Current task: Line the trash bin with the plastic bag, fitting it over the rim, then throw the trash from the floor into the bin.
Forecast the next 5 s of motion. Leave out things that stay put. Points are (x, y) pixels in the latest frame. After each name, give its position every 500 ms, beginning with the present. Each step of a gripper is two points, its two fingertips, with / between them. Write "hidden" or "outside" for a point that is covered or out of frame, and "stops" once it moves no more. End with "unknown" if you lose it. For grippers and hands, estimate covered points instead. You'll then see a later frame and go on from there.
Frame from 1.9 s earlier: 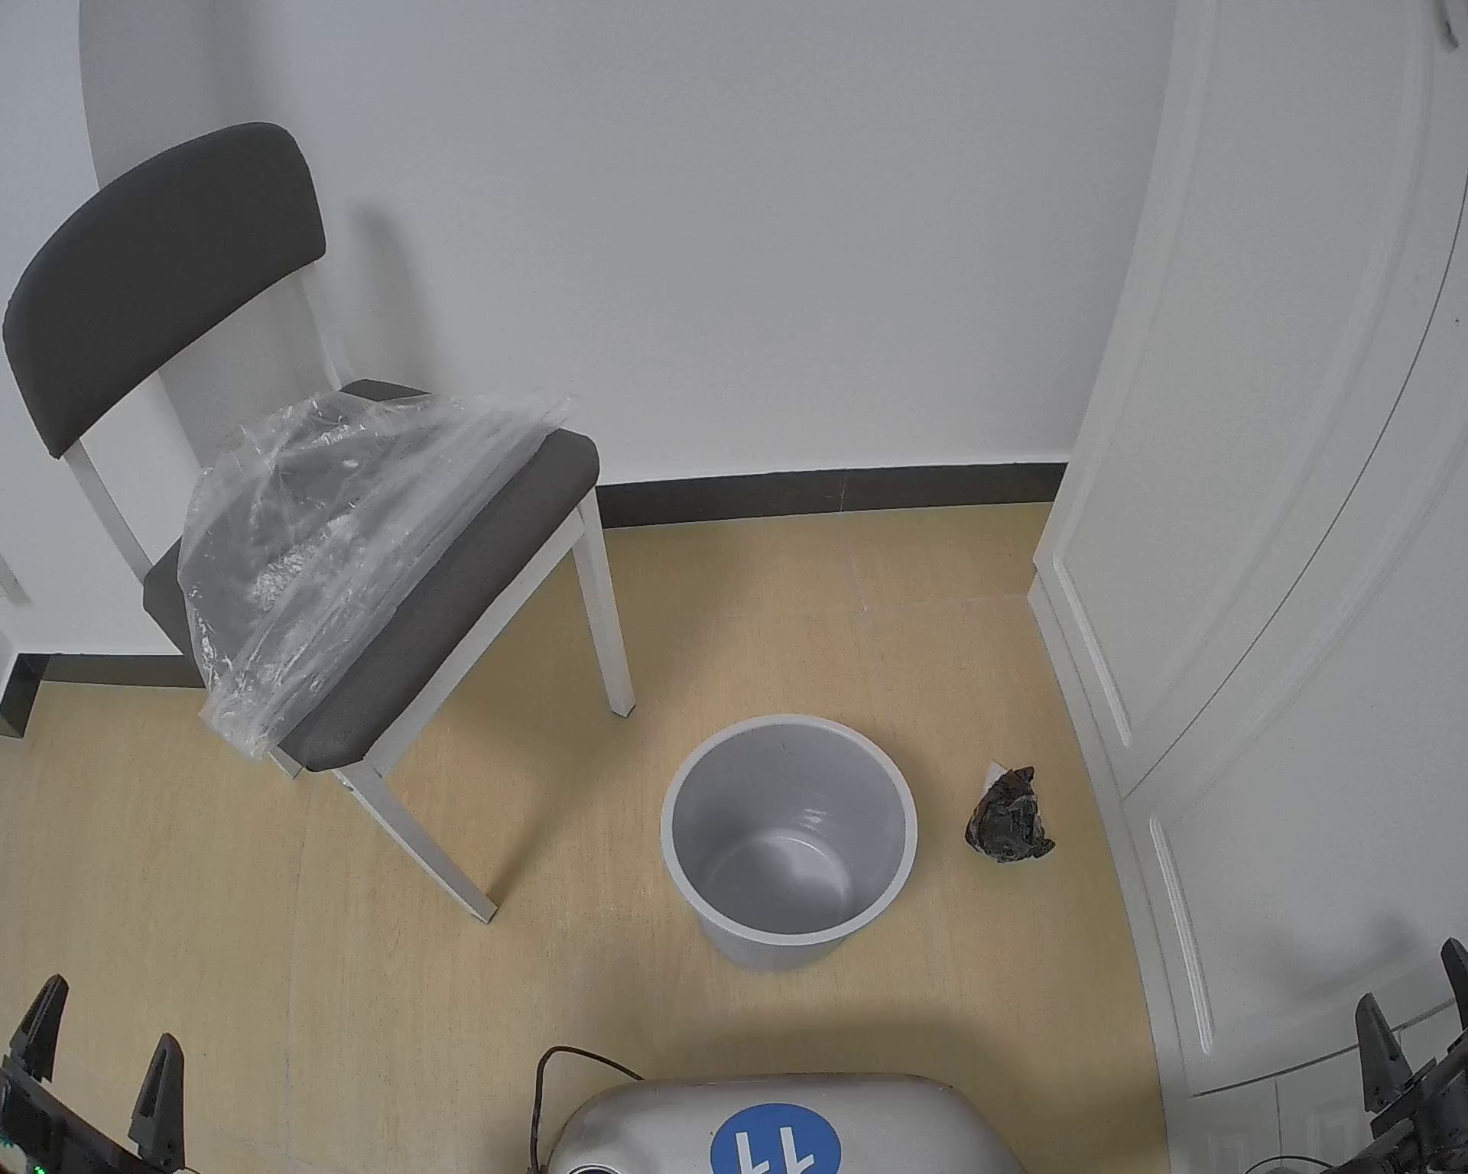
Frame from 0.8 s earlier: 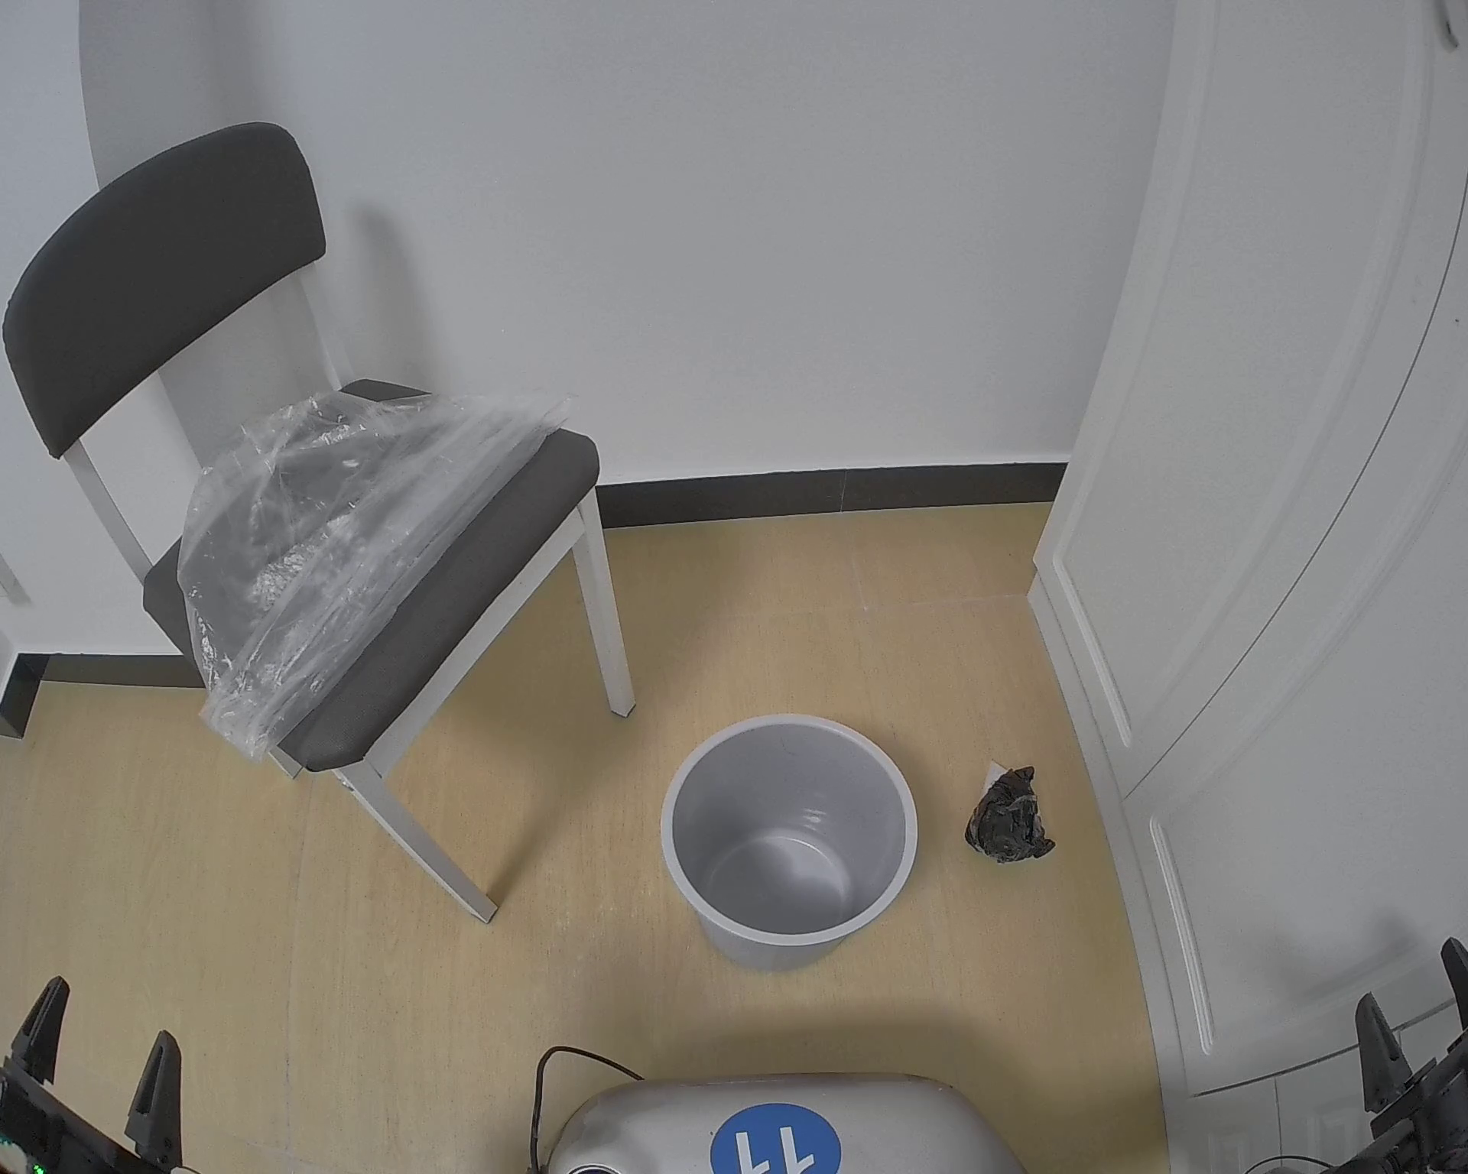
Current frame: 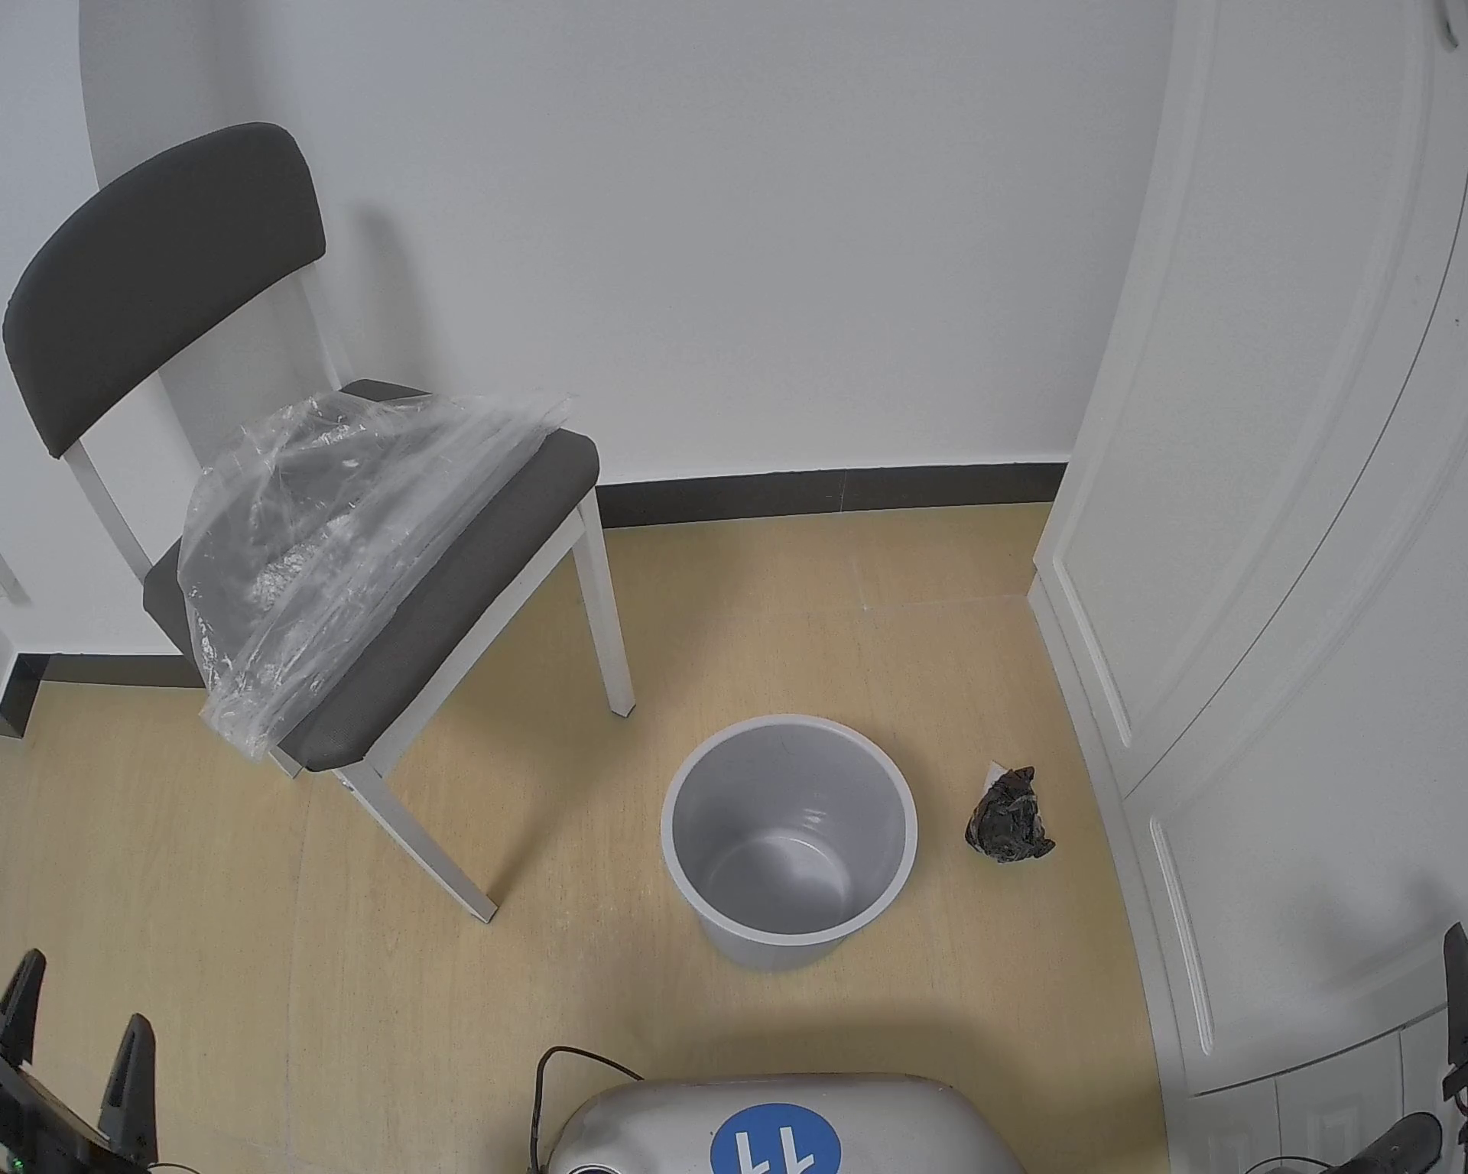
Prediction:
clear plastic bag: (342, 546) (342, 546) (342, 546) (342, 546) (342, 546) (344, 539) (338, 520) (328, 517) (310, 549) stops
robot's left gripper: (43, 957)/(143, 1018) outside/(70, 877) (55, 664)/(167, 722) (151, 631)/(256, 694) (180, 669)/(281, 733) (179, 657)/(279, 714) (227, 679)/(233, 682) (203, 637)/(209, 639) (208, 744)/(213, 747) (167, 699)/(277, 741) (207, 687)/(321, 734)
robot's right gripper: (1453, 929)/outside outside (1361, 577)/(1417, 604) (1332, 567)/(1392, 597) stops

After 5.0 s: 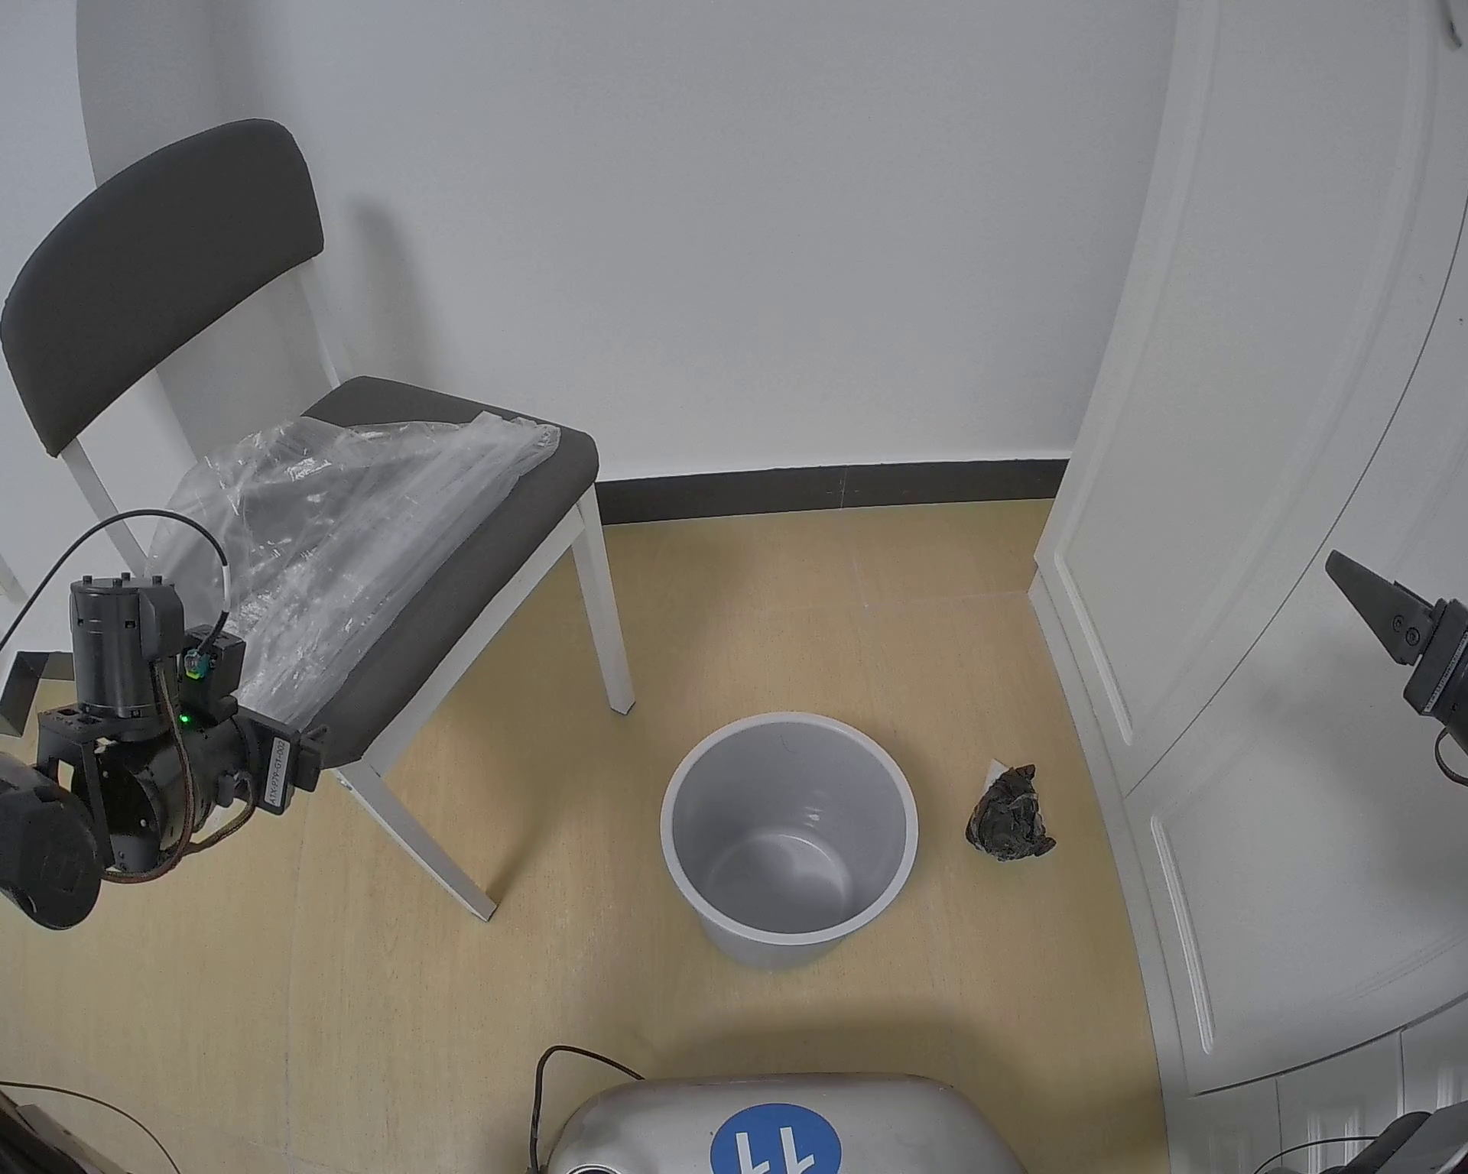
clear plastic bag: (312, 557) (313, 561) (314, 565) (314, 568) (314, 569) (314, 569) (314, 569) (312, 566) (307, 550) (335, 564) (427, 587)
robot's left gripper: (207, 687)/(321, 734) (220, 634)/(332, 673) (229, 626)/(337, 658) (208, 607)/(316, 636) (180, 579)/(287, 602) (197, 617)/(302, 647) (185, 634)/(287, 666) (189, 624)/(278, 650) (235, 631)/(240, 632) (232, 559)/(239, 561) (342, 492)/(349, 493)
robot's right gripper: (1333, 562)/(1393, 591) (1333, 561)/(1392, 591) (1336, 557)/(1395, 588) (1336, 557)/(1395, 588) (1337, 556)/(1396, 587) (1338, 557)/(1397, 588) (1338, 557)/(1397, 588) (1338, 557)/(1397, 588) (1335, 556)/(1395, 588) (1319, 534)/(1383, 572) (1168, 522)/(1260, 559)

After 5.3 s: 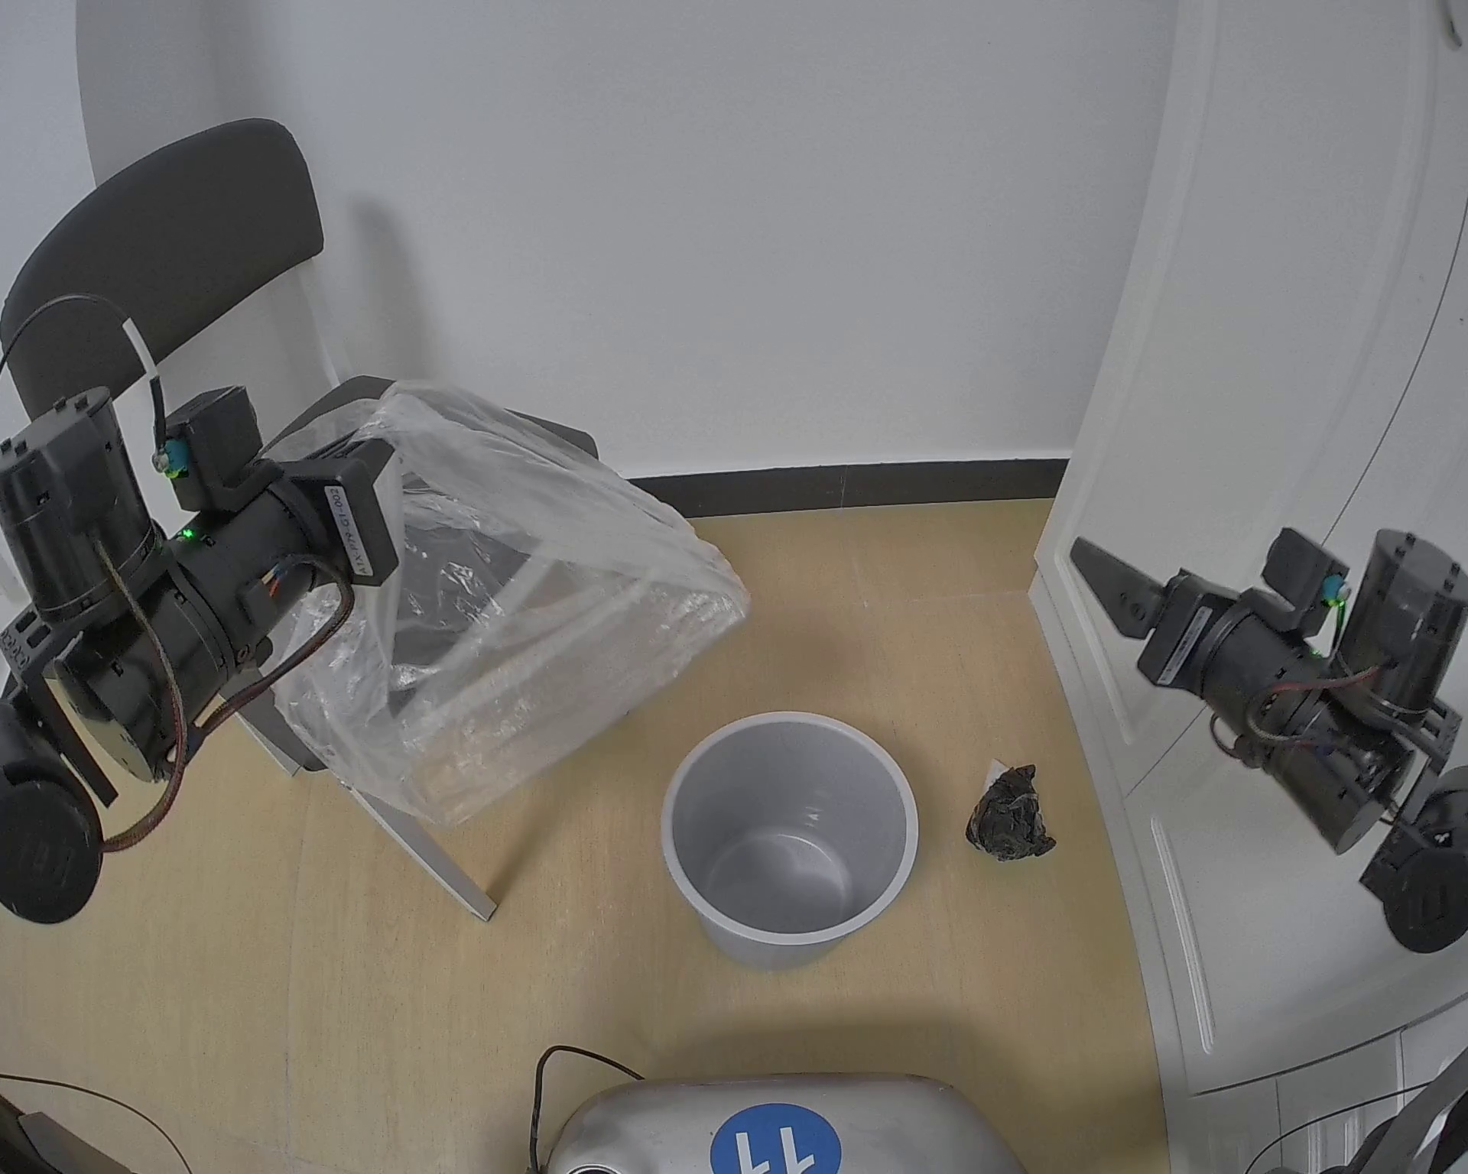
clear plastic bag: (482, 601) (592, 656) (622, 621) (653, 587) (677, 587) (694, 604) (683, 602) (708, 615) (744, 632) (786, 642) (836, 642)
robot's left gripper: (387, 437)/(395, 436) (494, 344)/(502, 341) (554, 332)/(563, 329) (576, 282)/(586, 279) (596, 256)/(606, 251) (591, 261)/(601, 257) (607, 263)/(617, 258) (656, 260)/(668, 256) (661, 264)/(673, 259) (658, 274)/(670, 270) (613, 346)/(622, 344)
robot's right gripper: (1078, 551)/(1177, 579) (923, 765)/(1036, 757) (842, 919)/(960, 887) (783, 880)/(894, 874) (745, 870)/(847, 881) (754, 838)/(856, 853) (753, 839)/(856, 852) (746, 843)/(848, 858) (755, 830)/(840, 845) (816, 811)/(821, 812) (901, 717)/(906, 718)

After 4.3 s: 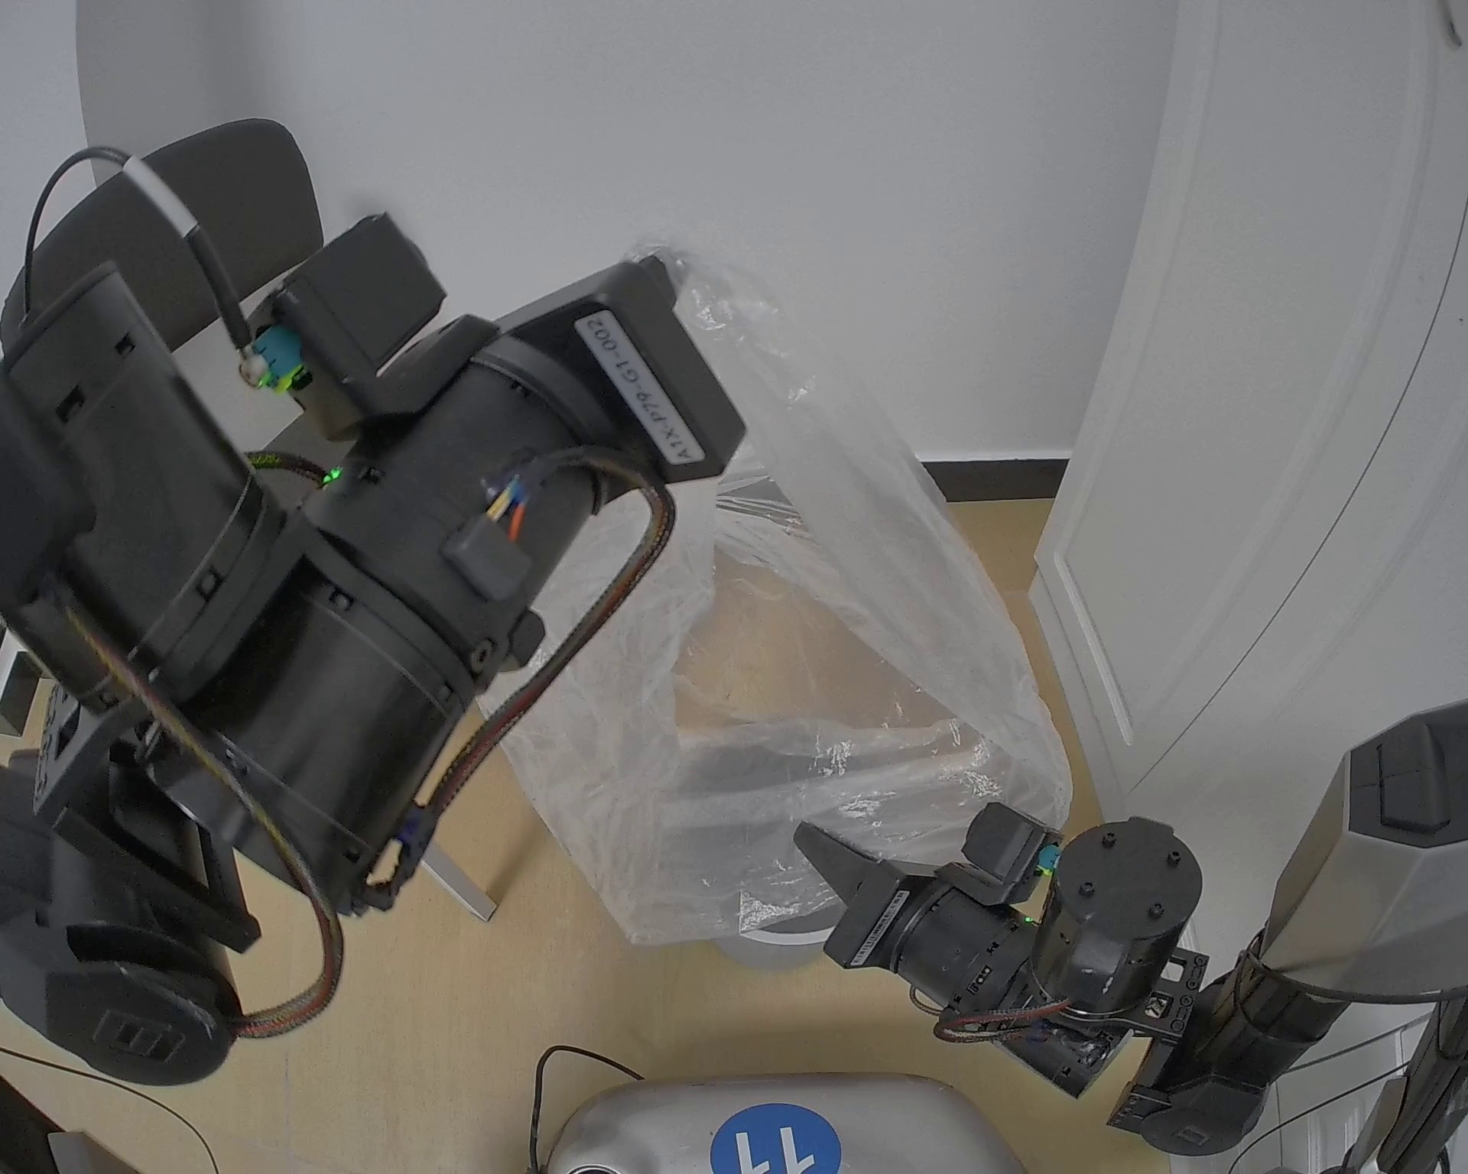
clear plastic bag: (766, 642) (816, 642) (866, 642) (884, 668) (869, 681) (848, 680) (837, 706) (838, 737) (833, 772) (801, 810) (819, 774)
robot's left gripper: (664, 270)/(676, 266) (618, 302)/(629, 299) (619, 431)/(629, 430) (599, 567)/(607, 568) (547, 607)/(554, 608) (507, 627)/(514, 628) (494, 629)/(501, 630) (554, 642)/(561, 644) (647, 682)/(654, 685) (693, 702)/(701, 705) (647, 647)/(654, 648)
robot's right gripper: (802, 834)/(807, 835) (863, 743)/(869, 744) (956, 741)/(962, 742) (1050, 732)/(1056, 733) (1102, 762)/(1108, 761) (1131, 765)/(1137, 764) (1144, 772)/(1150, 770) (1101, 770)/(1108, 768) (984, 742)/(990, 741) (912, 819)/(918, 818) (980, 780)/(985, 779)

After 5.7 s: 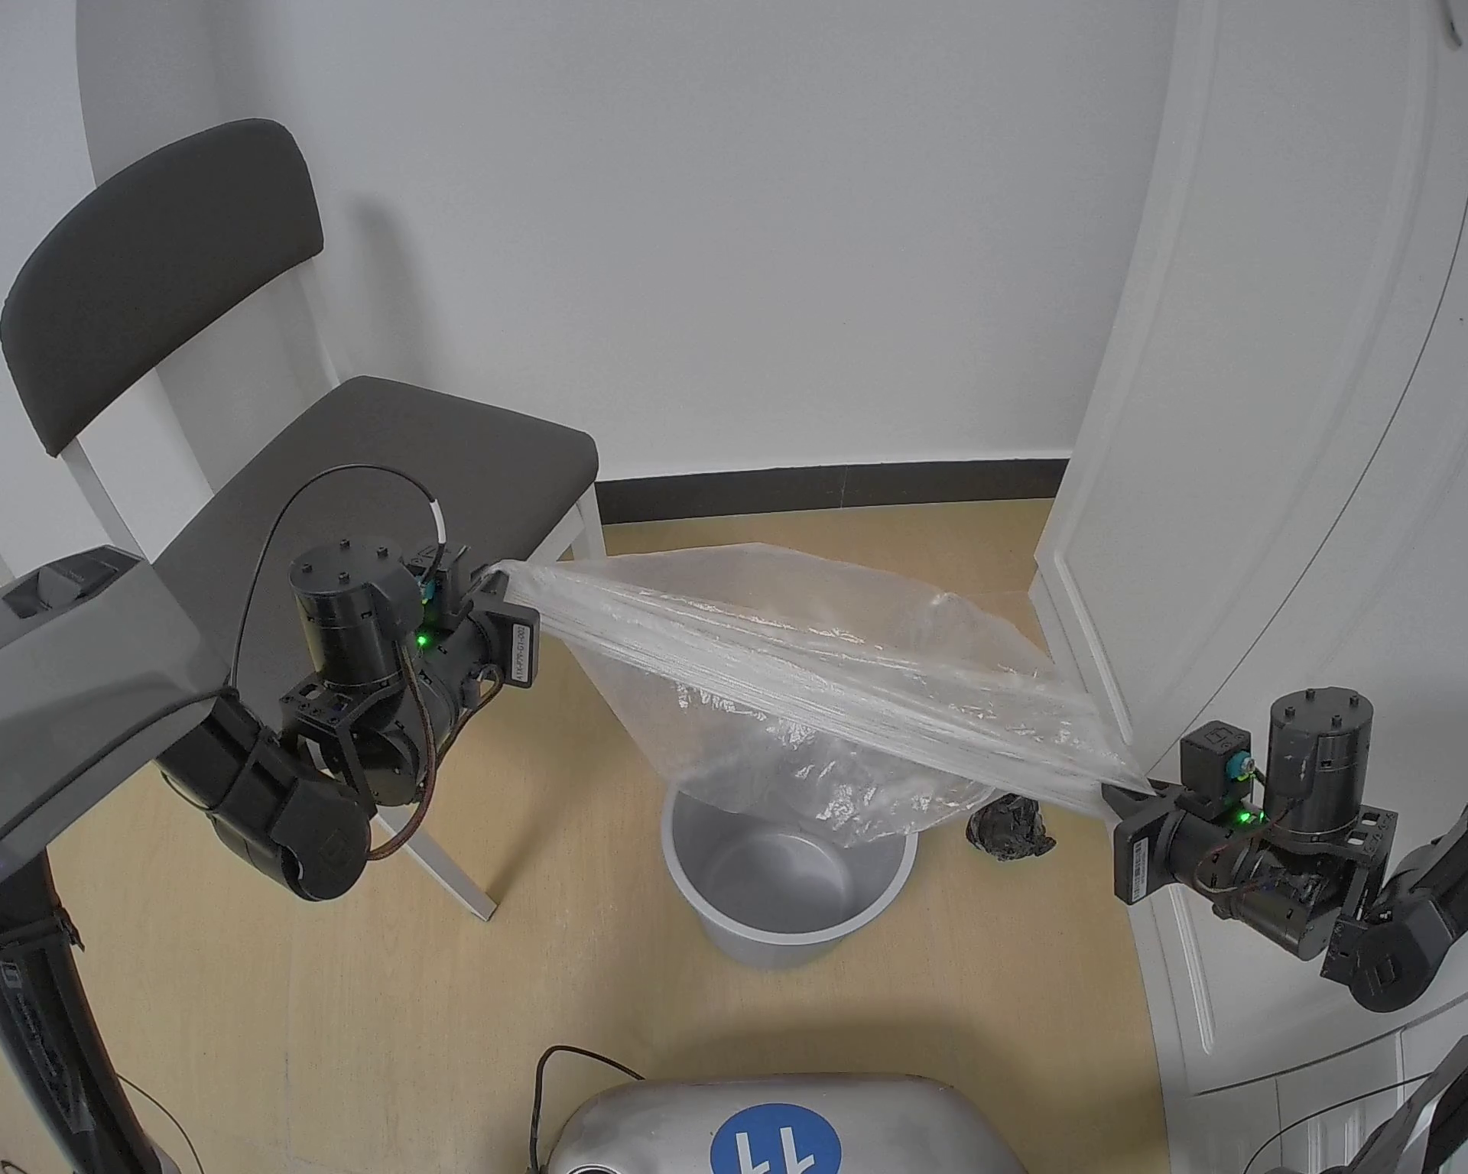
clear plastic bag: (819, 690) (815, 705) (830, 693) (837, 709) (824, 756) (812, 805) (799, 819) (785, 815) (794, 818) (818, 822) (828, 825)
robot's left gripper: (478, 572)/(484, 573) (469, 575)/(476, 576) (502, 561)/(509, 563) (705, 591)/(713, 594) (764, 654)/(772, 657) (777, 713)/(785, 716) (760, 716)/(767, 718) (745, 738)/(751, 740) (739, 723)/(746, 725) (766, 702)/(772, 703) (776, 716)/(781, 716)
robot's right gripper: (1122, 791)/(1128, 788) (1141, 786)/(1147, 783) (1129, 717)/(1135, 713) (981, 653)/(986, 648) (941, 720)/(947, 716) (935, 847)/(940, 844) (916, 846)/(921, 843) (872, 855)/(877, 854) (862, 868)/(866, 867) (972, 802)/(976, 802) (1008, 783)/(1012, 783)

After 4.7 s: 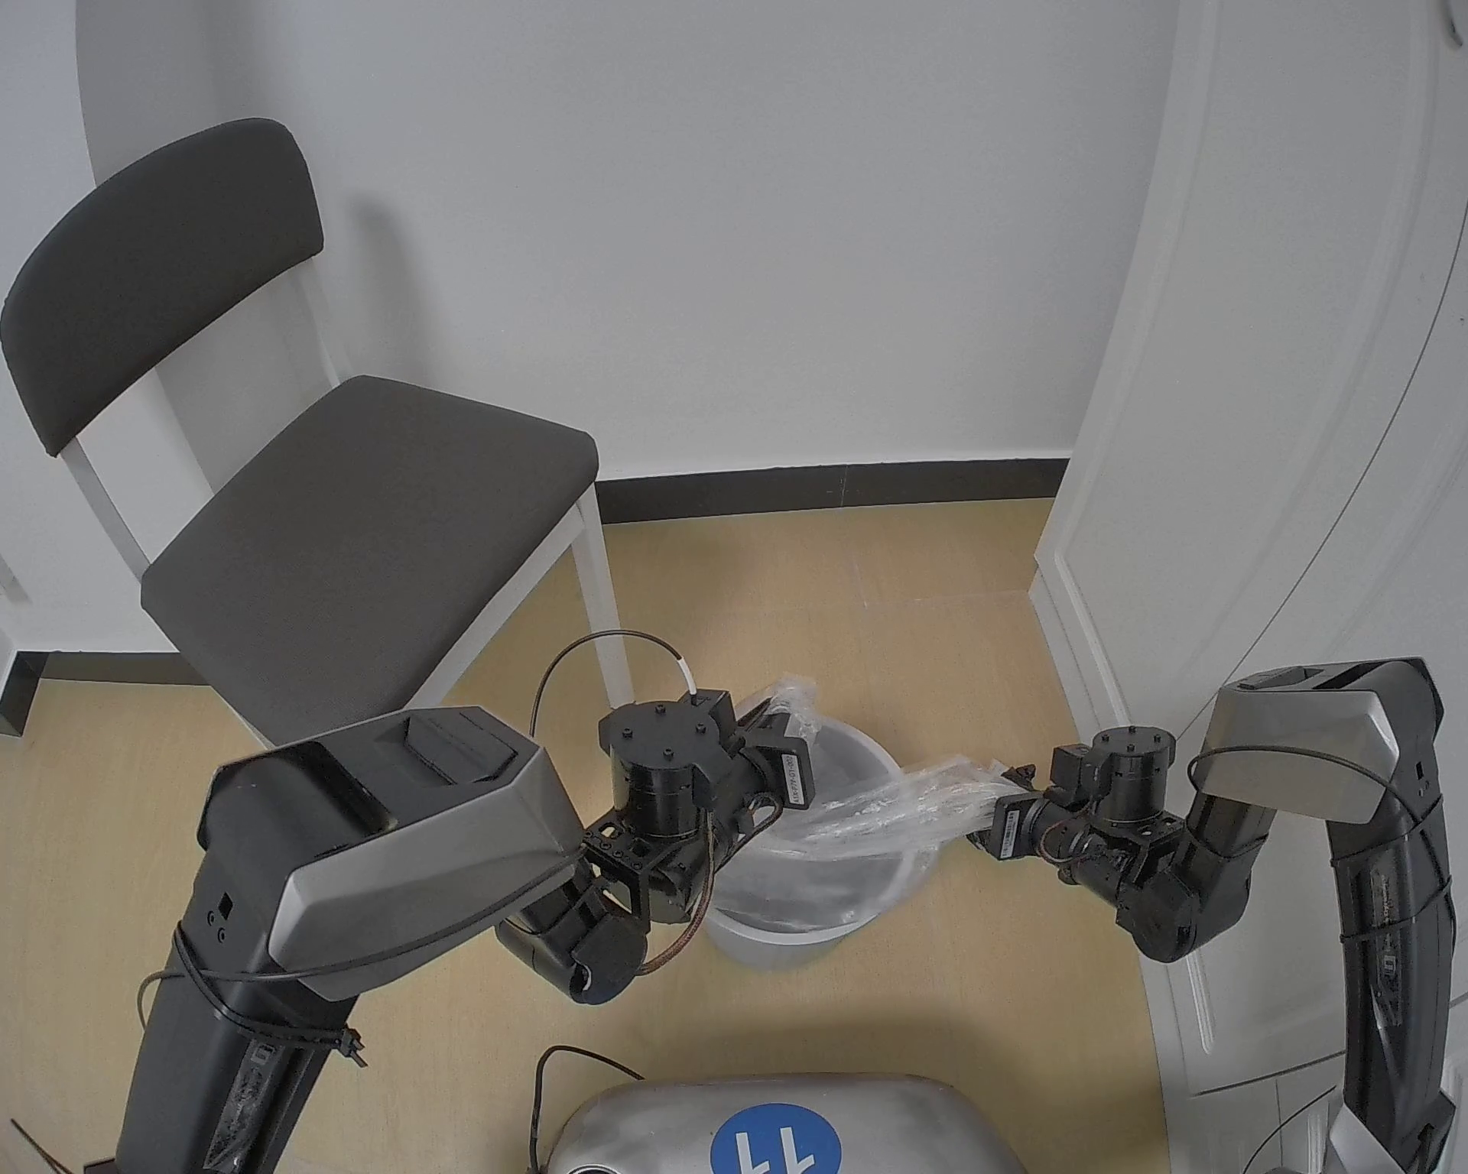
robot's left gripper: (774, 708)/(780, 709) (771, 718)/(776, 718) (781, 675)/(787, 674) (810, 705)/(815, 704) (811, 709)/(816, 708) (799, 695)/(804, 694) (803, 692)/(809, 691) (809, 715)/(814, 715) (743, 712)/(748, 712) (665, 728)/(671, 729) (602, 745)/(607, 747)
robot's right gripper: (996, 791)/(1000, 790) (1005, 774)/(1009, 774) (933, 763)/(938, 762) (962, 775)/(966, 774) (976, 760)/(981, 759) (927, 789)/(932, 787) (965, 779)/(970, 777) (949, 803)/(953, 801) (985, 799)/(990, 797) (1016, 809)/(1020, 807) (1027, 825)/(1031, 822)

